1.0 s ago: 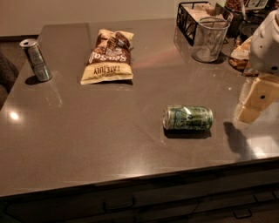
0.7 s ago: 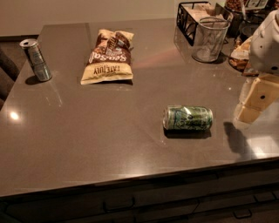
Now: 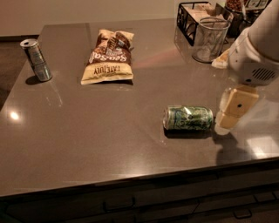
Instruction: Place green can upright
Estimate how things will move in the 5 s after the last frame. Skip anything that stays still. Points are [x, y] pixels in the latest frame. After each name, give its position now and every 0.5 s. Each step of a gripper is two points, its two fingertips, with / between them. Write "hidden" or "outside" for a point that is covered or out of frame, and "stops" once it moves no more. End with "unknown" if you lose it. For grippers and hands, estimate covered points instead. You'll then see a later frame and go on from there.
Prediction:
green can: [188, 118] [188, 118] [188, 118] [188, 118] [188, 118] [187, 114] [186, 103] [175, 88] [164, 73] stops
robot gripper: [221, 132]/[213, 64] [211, 137]/[201, 72] [204, 144]/[191, 81] [201, 148]/[186, 90] [199, 146]/[185, 97] [197, 130]/[188, 102] [197, 115]/[187, 88] [188, 98]/[173, 73] [179, 82]/[160, 58] [178, 82]/[159, 58] [181, 79]/[159, 56]

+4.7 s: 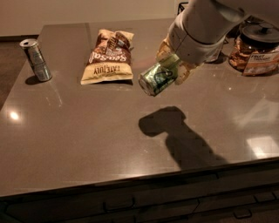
green can: [163, 74] [165, 72] [162, 73] [157, 74] [148, 80] [141, 85] [141, 88] [143, 89] [147, 91] [151, 94] [155, 98]
robot gripper: [178, 82]/[159, 58] [182, 78]/[160, 55] [179, 73]/[155, 55] [173, 67]/[147, 58] [164, 70]/[137, 66] [156, 75]/[129, 75] [155, 78]/[128, 81] [159, 80]/[130, 84] [164, 80]/[134, 86] [168, 84]/[138, 90] [171, 88]/[142, 94]

